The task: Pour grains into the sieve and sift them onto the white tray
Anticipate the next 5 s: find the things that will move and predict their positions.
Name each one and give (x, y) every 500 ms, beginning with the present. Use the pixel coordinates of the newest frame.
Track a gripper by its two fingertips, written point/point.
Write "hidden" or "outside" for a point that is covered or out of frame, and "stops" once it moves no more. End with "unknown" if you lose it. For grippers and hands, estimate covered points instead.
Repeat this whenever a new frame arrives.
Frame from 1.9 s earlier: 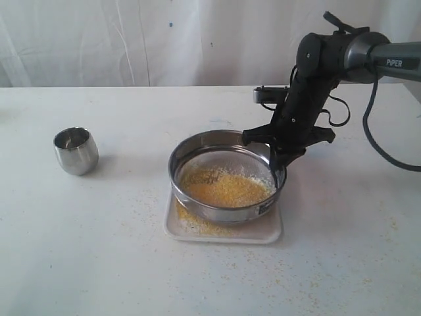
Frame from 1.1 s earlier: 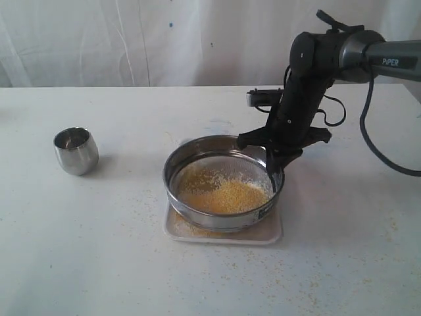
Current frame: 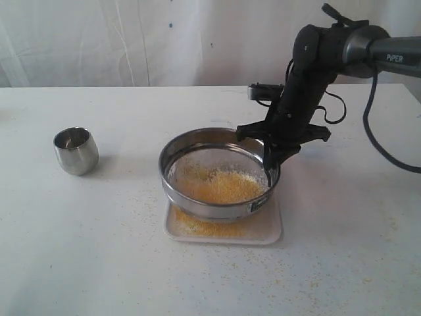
round steel sieve: (219, 174) (222, 168) (225, 161) (219, 153) (207, 163) (213, 165) (221, 164) (230, 163) (231, 160) (230, 157) (233, 152)
robot's right gripper: (267, 168)/(269, 168) (266, 173)/(268, 173) (280, 162)/(283, 162) (265, 155)/(267, 155) (254, 157)/(256, 157) (260, 163)/(263, 163) (272, 166)/(274, 166) (275, 155)/(278, 155) (275, 159)/(277, 159) (277, 152)/(279, 152) (290, 159)/(292, 159)

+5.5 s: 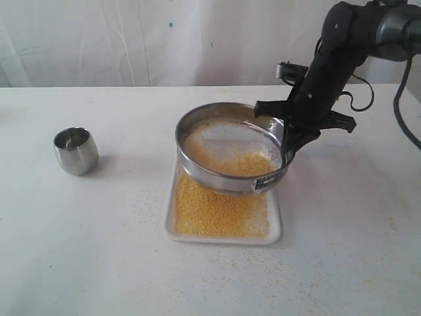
round steel sieve: (235, 148) (234, 156) (232, 164) (225, 161) (225, 172) (224, 166) (222, 155) (231, 134) (235, 132) (235, 162) (227, 167)
robot's right gripper: (282, 154)/(284, 154) (276, 151)/(278, 151) (285, 162)/(287, 162) (278, 167)/(281, 167) (281, 172)/(283, 173) (276, 164)/(278, 164) (269, 157)/(271, 157) (282, 169)/(284, 169) (280, 150)/(282, 151) (279, 166)/(281, 166) (272, 158)/(274, 158)

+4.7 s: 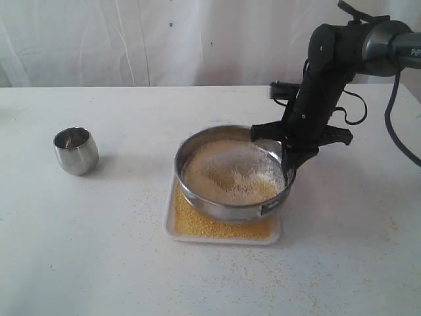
round steel sieve: (235, 174) (222, 163) (221, 162) (218, 158) (221, 173) (215, 176) (206, 175) (218, 154) (217, 155) (214, 144) (209, 125)
robot's right gripper: (281, 168)/(283, 168) (270, 159)/(272, 159) (268, 161)/(271, 161) (261, 154)/(264, 154) (277, 174)/(279, 174) (265, 163)/(267, 163) (255, 168)/(258, 168) (266, 149)/(268, 149) (264, 166)/(266, 167) (264, 158)/(267, 158) (256, 106)/(258, 105)

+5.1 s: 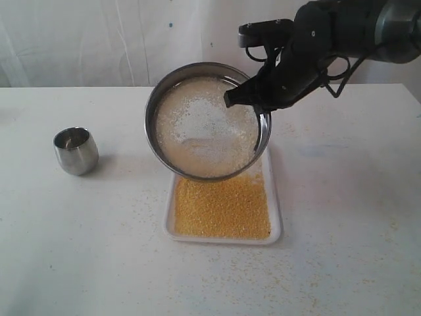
round steel sieve: (208, 122) (208, 117) (213, 124) (214, 122) (219, 135) (225, 153) (226, 166) (223, 170) (221, 176) (211, 185) (192, 177)
white rectangular tray: (224, 193) (224, 193) (224, 193) (224, 193) (224, 193) (224, 193) (224, 193) (224, 193) (221, 192) (217, 192) (214, 192)
robot's right gripper: (257, 109)/(259, 109) (255, 100)/(257, 99) (260, 106)/(262, 105) (259, 100)/(261, 100) (298, 124)/(301, 124) (281, 148)/(283, 148) (275, 166)/(277, 166) (274, 167)/(276, 168) (271, 177)/(273, 177) (262, 184)/(264, 184) (241, 151)/(243, 151)

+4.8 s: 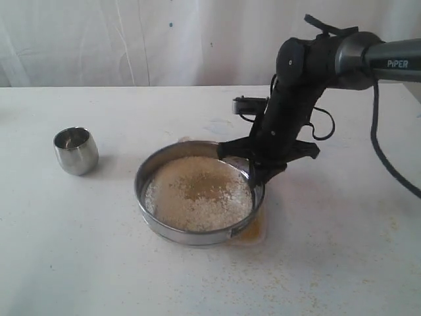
round steel sieve: (200, 192) (180, 153) (195, 153) (196, 146) (202, 149) (211, 158) (214, 170) stops
robot's right gripper: (252, 184)/(255, 184) (233, 135)/(235, 135) (243, 132)/(245, 131) (242, 130)/(244, 129) (294, 143)/(297, 143) (262, 158)/(264, 158) (258, 170)/(267, 172) (252, 153)/(276, 156) (360, 92)/(360, 92) outside outside

